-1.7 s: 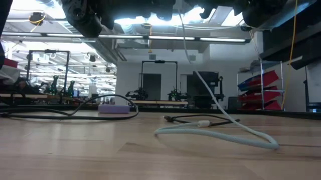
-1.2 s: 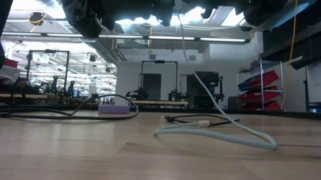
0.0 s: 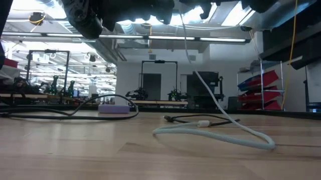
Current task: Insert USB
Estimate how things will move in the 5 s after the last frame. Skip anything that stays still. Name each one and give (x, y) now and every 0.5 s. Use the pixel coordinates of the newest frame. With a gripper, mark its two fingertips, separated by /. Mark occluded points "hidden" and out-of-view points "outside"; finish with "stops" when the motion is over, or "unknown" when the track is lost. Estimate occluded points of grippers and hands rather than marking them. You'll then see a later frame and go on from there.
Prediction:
white braided USB cable: (212, 98) (211, 98) (211, 98) (211, 98) (212, 97) (210, 97) (207, 99) (200, 103) (197, 106) stops
lime green power bank: hidden (161, 1) (161, 1) (164, 1) (168, 1) (168, 3) (170, 13) (176, 26) (175, 52) (174, 56) (174, 55)
robot's left gripper: outside/(173, 1) (168, 1)/(173, 3) (167, 3)/(172, 4) (167, 3)/(172, 4) (167, 1)/(173, 3) (167, 4)/(173, 6) (169, 15)/(174, 17) (182, 29)/(185, 33) (178, 60)/(179, 64) (177, 55)/(178, 60) (177, 54)/(178, 60)
robot's right gripper: outside (166, 3)/(166, 3) outside (166, 4)/(167, 5) outside/(170, 2) outside/(171, 1) (177, 1)/(183, 2) (210, 38)/(206, 34) (248, 38)/(236, 35) (211, 54)/(208, 48) (205, 41)/(203, 37)

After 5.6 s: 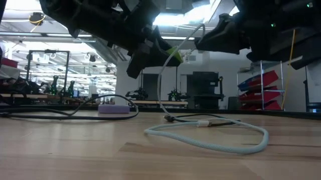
white braided USB cable: (196, 107) (196, 107) (196, 107) (196, 107) (197, 107) (197, 106) (197, 105) (197, 104) (200, 102) (212, 103) (226, 107)
lime green power bank: (174, 55) (173, 56) (172, 57) (172, 59) (174, 58) (176, 55) (178, 53) (180, 48) (183, 36) (184, 21) (186, 12)
robot's left gripper: (178, 55)/(179, 60) (177, 56)/(178, 61) (176, 57)/(177, 62) (176, 59)/(177, 65) (179, 57)/(180, 62) (182, 52)/(183, 57) (183, 51)/(184, 56) (184, 50)/(184, 55) (186, 38)/(187, 43) (189, 10)/(192, 14) (190, 5)/(193, 8)
robot's right gripper: (196, 48)/(194, 45) (188, 51)/(187, 48) (189, 53)/(188, 50) (189, 53)/(189, 52) (190, 54)/(189, 53) (189, 51)/(189, 50) (187, 47)/(186, 46) (186, 46)/(186, 46) (180, 24)/(180, 24) outside outside

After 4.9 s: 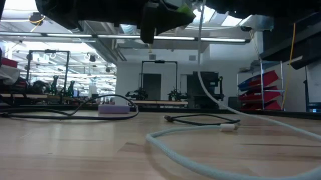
white braided USB cable: (226, 107) (226, 107) (228, 109) (229, 110) (229, 111) (229, 112) (229, 112) (228, 114) (226, 116) stops
lime green power bank: (186, 12) (186, 13) (186, 14) (186, 15) (185, 16) (183, 18) (182, 20) (180, 27) (176, 41) (175, 47) (175, 48)
robot's left gripper: (190, 5)/(193, 8) (190, 7)/(193, 10) (190, 7)/(192, 10) (189, 8)/(192, 11) (189, 8)/(192, 11) (188, 10)/(191, 14) (186, 13)/(189, 17) (181, 28)/(185, 31) (178, 45)/(180, 49) (178, 47)/(180, 51) (178, 48)/(180, 52)
robot's right gripper: outside outside outside (177, 0)/(177, 0) (176, 5)/(175, 5) (175, 11)/(175, 11) (175, 5)/(175, 5) (181, 5)/(176, 8) (200, 27)/(195, 26) (193, 40)/(193, 39) (194, 41)/(191, 39)

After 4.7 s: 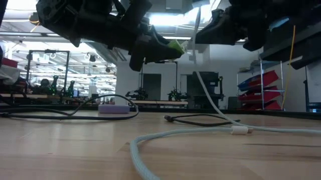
lime green power bank: (175, 48) (175, 48) (175, 50) (175, 51) (173, 56) (175, 53) (175, 53) (175, 54) (175, 54) (175, 53) (173, 54)
robot's left gripper: (178, 47)/(180, 51) (179, 48)/(180, 52) (179, 49)/(180, 52) (178, 51)/(180, 55) (177, 57)/(178, 61) (178, 54)/(180, 58) (178, 54)/(180, 58) (179, 54)/(180, 58) (179, 53)/(180, 57) (179, 54)/(180, 58) (178, 55)/(179, 60)
robot's right gripper: (193, 42)/(192, 41) (189, 36)/(187, 35) (184, 41)/(183, 40) (189, 46)/(186, 43) (188, 47)/(188, 46) (189, 50)/(187, 47) (188, 49)/(187, 47) (187, 48)/(186, 47) (183, 51)/(181, 49) (191, 37)/(188, 34) (202, 55)/(195, 50)

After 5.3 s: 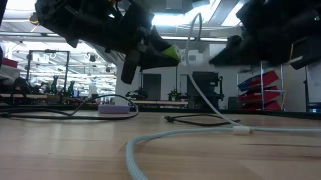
white braided USB cable: (222, 119) (226, 116) (229, 115) (226, 113) (228, 111) (229, 110) (229, 111) (228, 113) (228, 114) (260, 121) (261, 144)
lime green power bank: (171, 53) (177, 38) (175, 42) (175, 42) (176, 43) (176, 44) (177, 45) (178, 48) (180, 51) (211, 53) hidden
robot's left gripper: (178, 52)/(178, 59) (185, 34)/(185, 43) (183, 39)/(183, 46) (180, 38)/(181, 46) (180, 39)/(181, 47) (181, 38)/(181, 46) (182, 37)/(182, 45) (180, 37)/(181, 48) (173, 40)/(177, 58) (167, 73)/(170, 78) (166, 78)/(170, 77)
robot's right gripper: (213, 64)/(208, 63) (193, 36)/(191, 50) (170, 28)/(174, 44) (165, 34)/(172, 48) (166, 38)/(171, 48) (167, 42)/(171, 50) (166, 41)/(170, 49) (165, 39)/(168, 46) (170, 52)/(173, 56) (201, 58)/(201, 61) (251, 3)/(246, 14)

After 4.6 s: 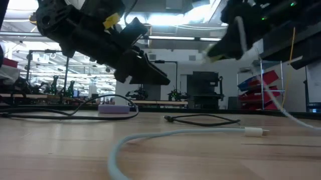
white braided USB cable: (264, 122) (261, 147) (254, 144) (258, 137) stops
robot's left gripper: (167, 76)/(169, 81) (166, 78)/(170, 77) (162, 84)/(164, 80) (161, 84)/(162, 81) (157, 89)/(159, 89) (155, 93)/(157, 94) (154, 94)/(156, 95) (154, 95)/(155, 96) (153, 96)/(154, 97) stops
robot's right gripper: (208, 56)/(208, 60) outside/(252, 3) outside outside outside outside outside outside outside outside outside

